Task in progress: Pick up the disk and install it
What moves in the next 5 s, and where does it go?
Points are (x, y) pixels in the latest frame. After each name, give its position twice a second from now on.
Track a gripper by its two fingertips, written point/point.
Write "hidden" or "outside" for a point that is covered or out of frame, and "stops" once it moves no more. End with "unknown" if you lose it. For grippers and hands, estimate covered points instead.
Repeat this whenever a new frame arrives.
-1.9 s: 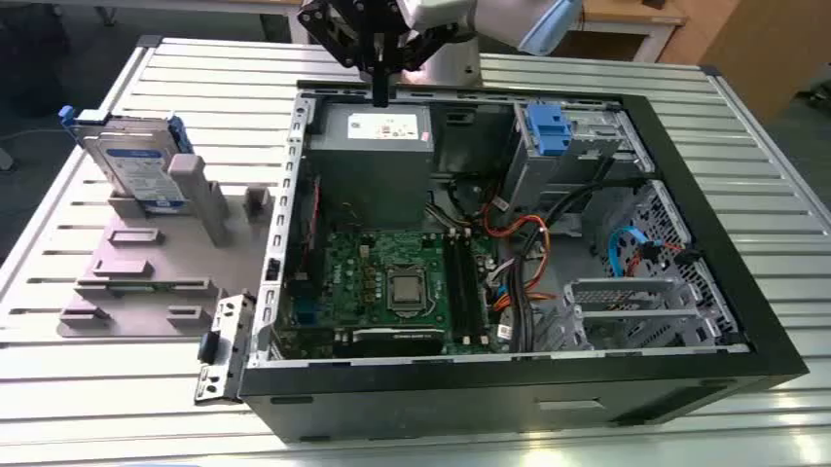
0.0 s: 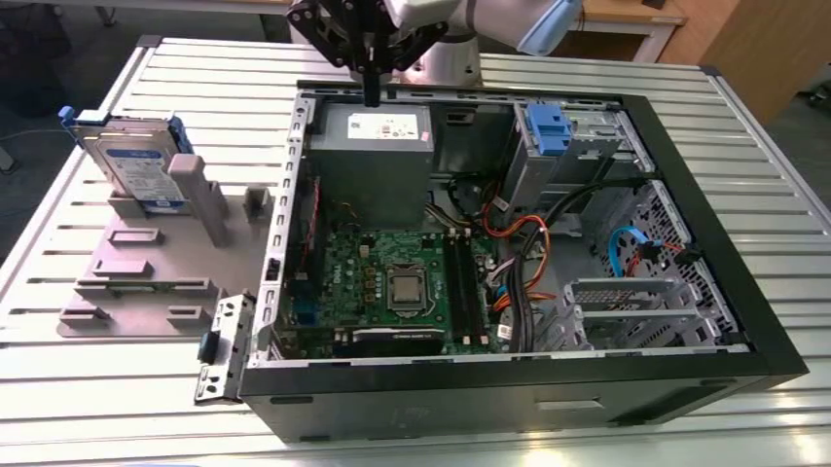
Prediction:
gripper: (376, 113)/(375, 113) (372, 113)/(372, 113) (371, 113)/(371, 113) (370, 113)/(370, 113) (368, 113)/(368, 113) (365, 113)/(365, 113) (365, 113)/(364, 113) (364, 113)/(363, 113) (361, 113)/(360, 113) stops

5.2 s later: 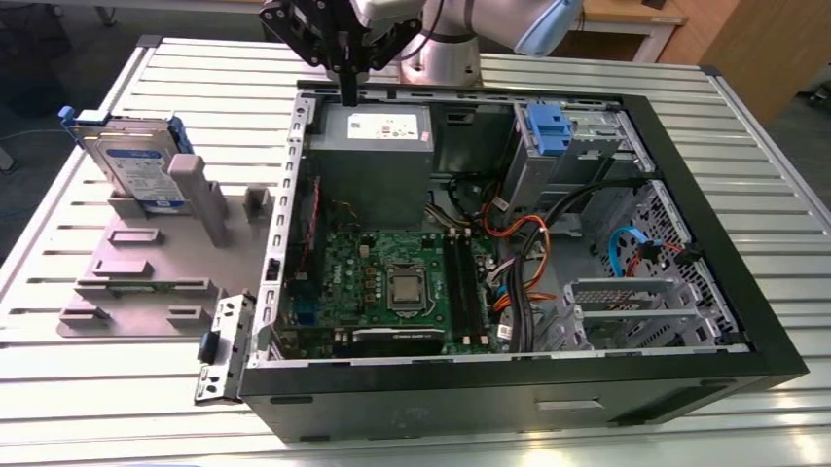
gripper: (355, 113)/(354, 113) (354, 113)/(353, 113) (352, 113)/(351, 113) (350, 113)/(349, 113) (346, 113)/(346, 113) (343, 113)/(343, 113) (340, 113)/(340, 113) (339, 113)/(338, 113) stops

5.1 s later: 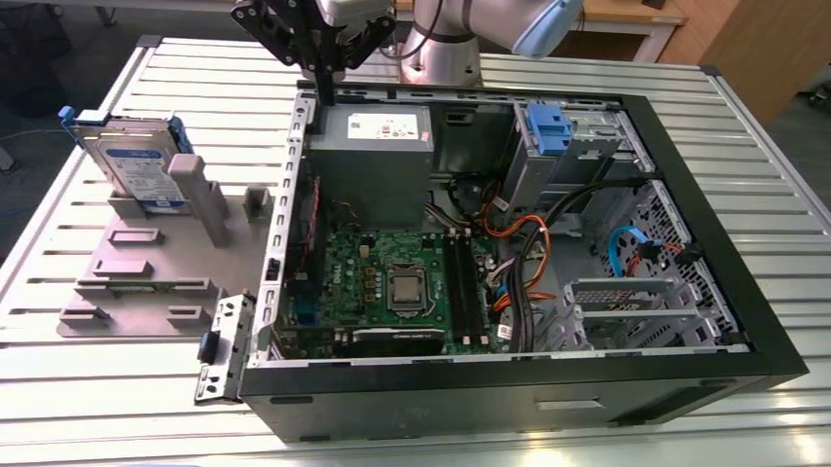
gripper: (333, 113)/(333, 113) (329, 113)/(329, 113) (327, 113)/(326, 113) (322, 113)/(322, 113) (316, 114)/(316, 114) (310, 114)/(309, 114) (304, 114)/(303, 114) (297, 114)/(297, 114) (292, 114)/(291, 114) (287, 114)/(287, 114) (283, 114)/(282, 114)

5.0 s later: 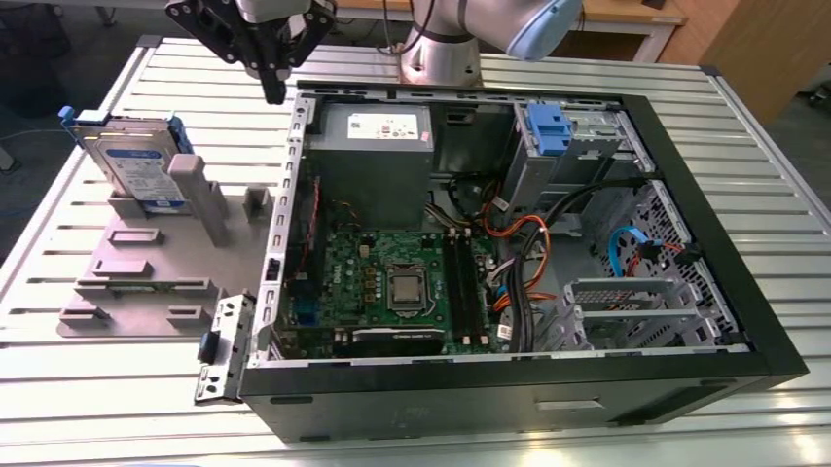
gripper: (283, 114)/(282, 114) (278, 114)/(278, 114) (274, 114)/(273, 114) (270, 114)/(269, 114) (266, 114)/(265, 114) (263, 114)/(263, 114) (262, 114)/(261, 114) (258, 114)/(257, 114) stops

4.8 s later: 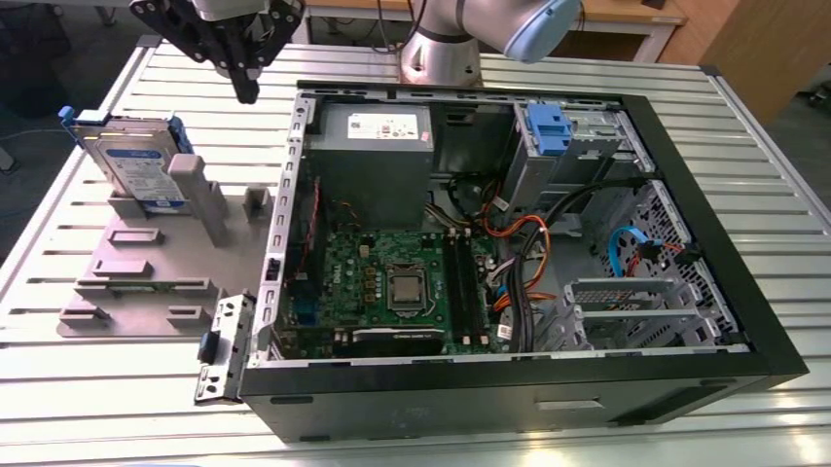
gripper: (256, 114)/(255, 114) (249, 114)/(248, 114) (235, 115)/(234, 115) (228, 116)/(228, 116) (227, 116)/(226, 116) (227, 116)/(226, 116) (224, 116)/(224, 116) (216, 116)/(216, 116) (206, 117)/(206, 117) stops

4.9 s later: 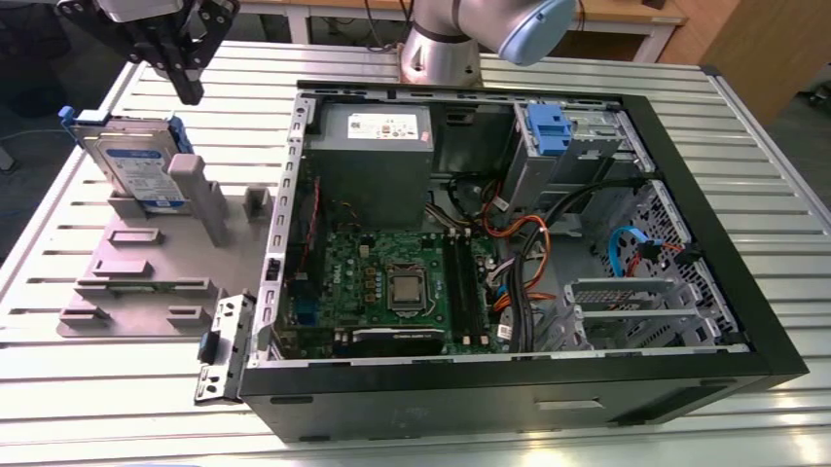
gripper: (202, 118)/(201, 118) (200, 118)/(200, 118) (200, 118)/(199, 118) (199, 118)/(199, 118) (194, 118)/(193, 118) (186, 118)/(185, 118) (177, 118)/(177, 118) (168, 118)/(167, 118) (165, 118)/(164, 118) stops

